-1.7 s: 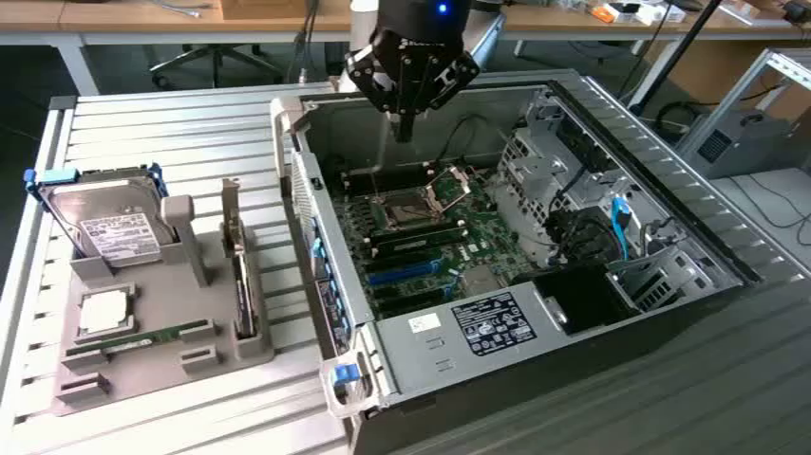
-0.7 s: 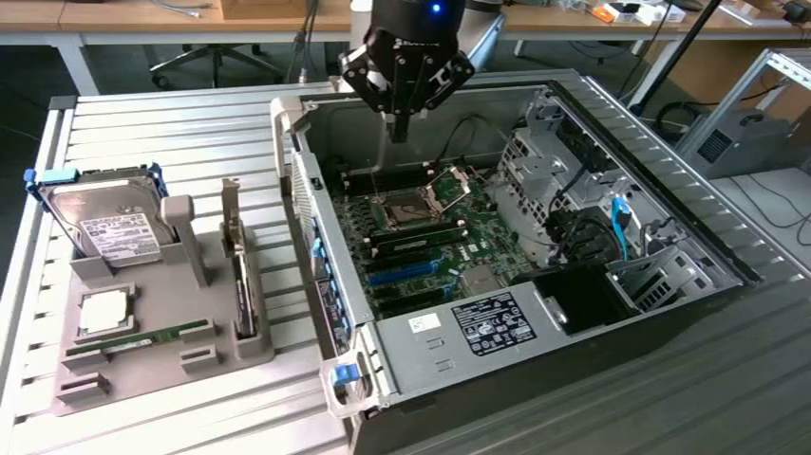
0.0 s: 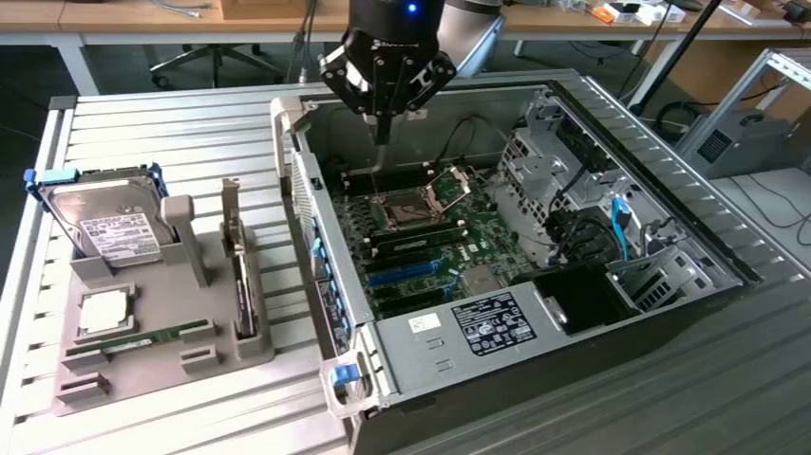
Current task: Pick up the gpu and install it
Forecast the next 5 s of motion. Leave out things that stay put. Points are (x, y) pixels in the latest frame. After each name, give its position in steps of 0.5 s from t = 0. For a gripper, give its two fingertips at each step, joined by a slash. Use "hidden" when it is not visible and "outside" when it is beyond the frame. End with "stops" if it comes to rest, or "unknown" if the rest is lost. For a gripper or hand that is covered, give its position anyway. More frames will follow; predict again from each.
gripper: (380, 135)/(380, 135) (371, 136)/(370, 136) (360, 137)/(360, 137) (341, 140)/(340, 140) (325, 141)/(324, 141) (304, 143)/(303, 144) (281, 146)/(281, 146) (257, 147)/(256, 148) (238, 149)/(237, 149) (220, 151)/(219, 151) (207, 152)/(206, 152)

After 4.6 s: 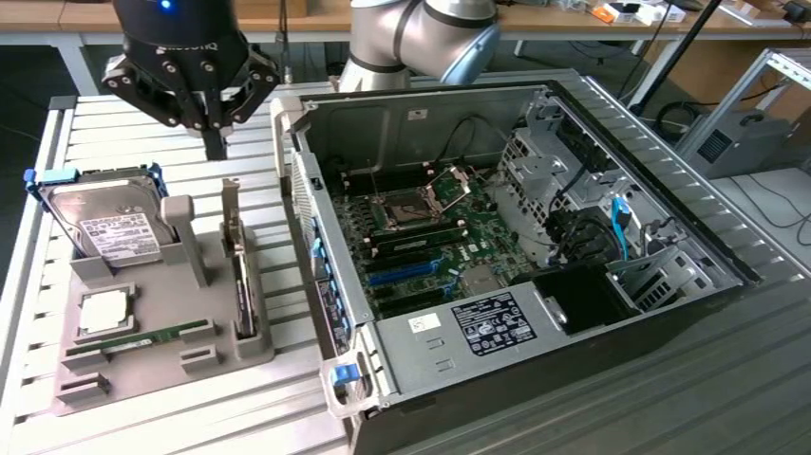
gripper: (215, 151)/(215, 151) (207, 152)/(206, 152) (207, 152)/(206, 152) (207, 153)/(206, 153) (207, 157)/(206, 157) (207, 162)/(206, 162) (206, 170)/(206, 170) (206, 178)/(205, 178) (206, 186)/(205, 186) (206, 194)/(205, 194) (206, 196)/(205, 196)

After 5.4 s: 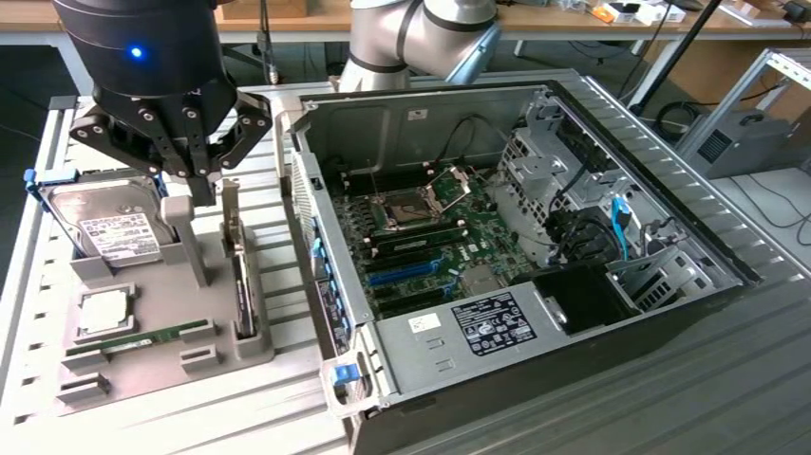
gripper: (206, 196)/(205, 196) (206, 196)/(205, 196) (213, 196)/(198, 197) (231, 192)/(178, 198) (236, 191)/(172, 197) (236, 191)/(172, 197) (236, 191)/(172, 197) (236, 193)/(173, 200) (238, 199)/(176, 206) (239, 205)/(178, 212) (240, 210)/(180, 217)

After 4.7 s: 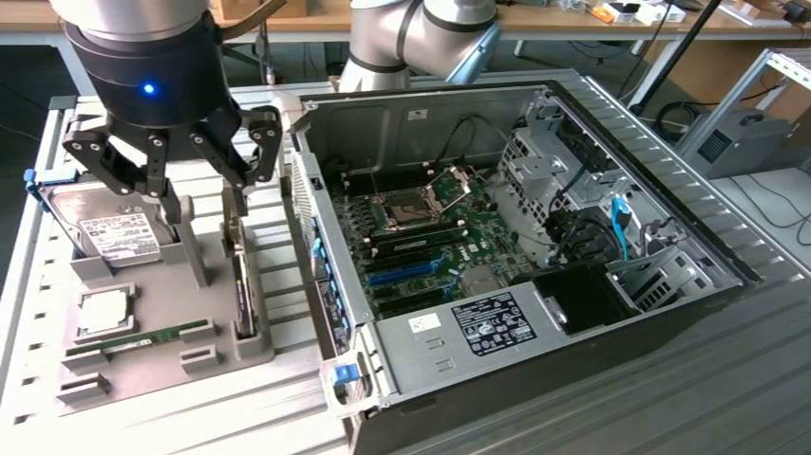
gripper: (239, 207)/(179, 214) (240, 212)/(181, 219) (241, 217)/(183, 224) (242, 221)/(184, 228) (242, 224)/(185, 231) (243, 230)/(187, 237) (245, 236)/(189, 243) (246, 240)/(191, 248) (247, 246)/(193, 254) (249, 253)/(196, 260) (249, 256)/(197, 264)

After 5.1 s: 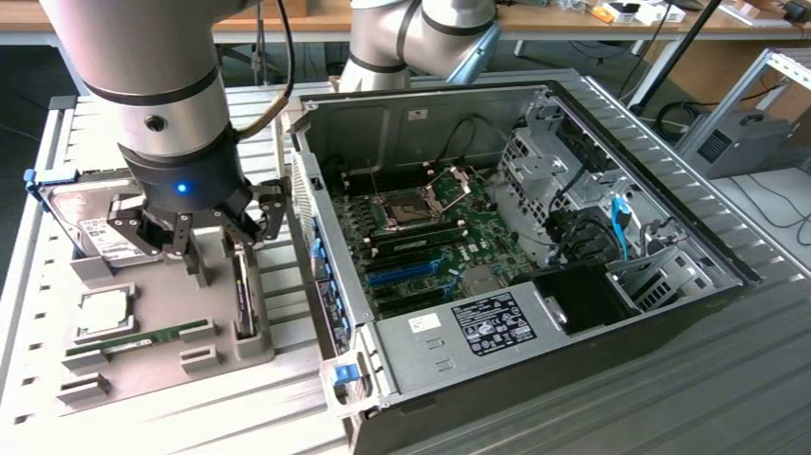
gripper: (249, 257)/(198, 264) (250, 260)/(199, 268) (250, 261)/(199, 269) (258, 260)/(208, 268) (261, 260)/(211, 267) (262, 264)/(213, 271) (263, 269)/(215, 276) (264, 273)/(216, 281) stops

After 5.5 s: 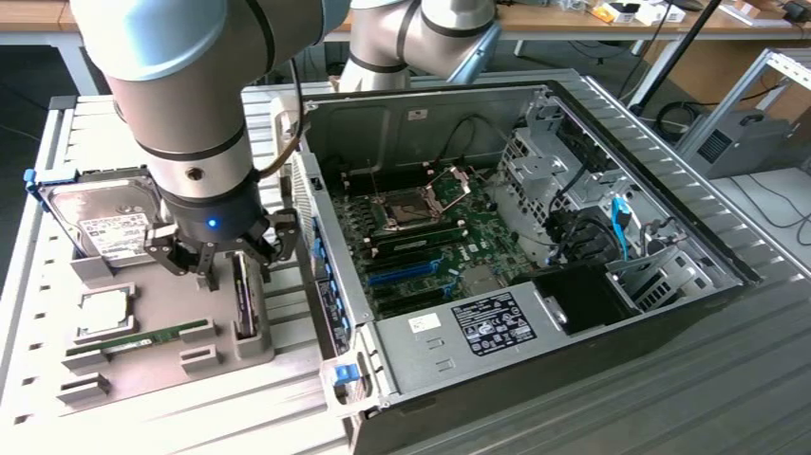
gripper: (264, 274)/(218, 281) (265, 276)/(218, 283) (265, 276)/(218, 283) (261, 277)/(223, 283) (261, 277)/(223, 283) (261, 278)/(223, 284) (261, 279)/(223, 285) (261, 279)/(223, 285) (261, 279)/(223, 285) (252, 281)/(233, 284) (250, 281)/(235, 284)

